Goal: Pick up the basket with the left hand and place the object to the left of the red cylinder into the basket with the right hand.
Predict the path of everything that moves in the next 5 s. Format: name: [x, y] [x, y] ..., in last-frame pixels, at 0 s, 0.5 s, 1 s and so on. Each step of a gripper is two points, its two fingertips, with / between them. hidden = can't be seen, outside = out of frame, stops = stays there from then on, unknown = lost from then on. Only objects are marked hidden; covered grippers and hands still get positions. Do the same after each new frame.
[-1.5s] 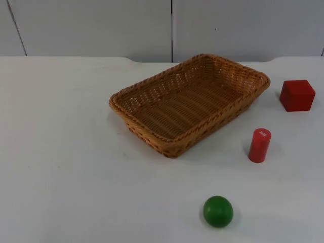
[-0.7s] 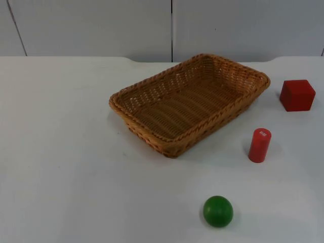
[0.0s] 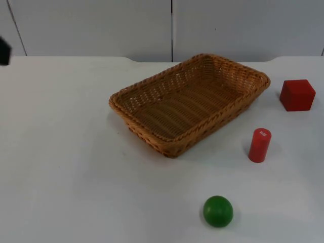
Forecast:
brown wicker basket: [190, 103] [190, 103] [190, 103] [192, 102] [172, 84] [134, 54] [56, 87] [34, 141] [40, 134] [48, 129] [48, 129]
left gripper: outside outside [163, 106]/[128, 90] [154, 107]/[139, 97] [132, 89]/[121, 82] [93, 56]/[81, 52] [15, 91]/[2, 89] outside outside outside outside
right gripper: outside outside outside outside outside outside outside outside outside [246, 221]/[266, 186] [217, 222]/[239, 197]

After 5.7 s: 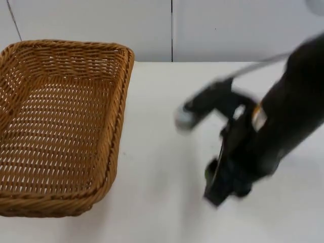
brown wicker basket: [48, 129] [48, 128] [49, 127] [50, 125] [50, 126] [49, 124] [47, 117] [86, 115] [135, 114] [145, 114] [145, 114]
green ball: [221, 174] [234, 86] hidden hidden hidden [86, 136] [85, 136] [120, 128] [165, 118] [174, 112] [174, 112]
left gripper: outside outside outside outside outside outside outside outside [113, 133]/[99, 132] [118, 113]/[79, 117] [92, 52]/[33, 59]
right gripper: [211, 185]/[231, 162] [205, 91]/[231, 54] [138, 39]/[156, 13] [56, 69]/[82, 55] outside outside outside outside outside outside outside

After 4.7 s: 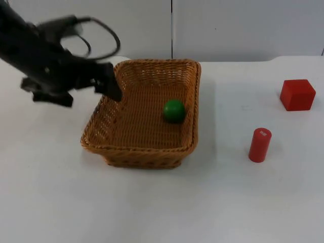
left gripper: [119, 101]/[70, 106] [73, 20]/[8, 27] outside outside outside outside outside outside outside outside outside

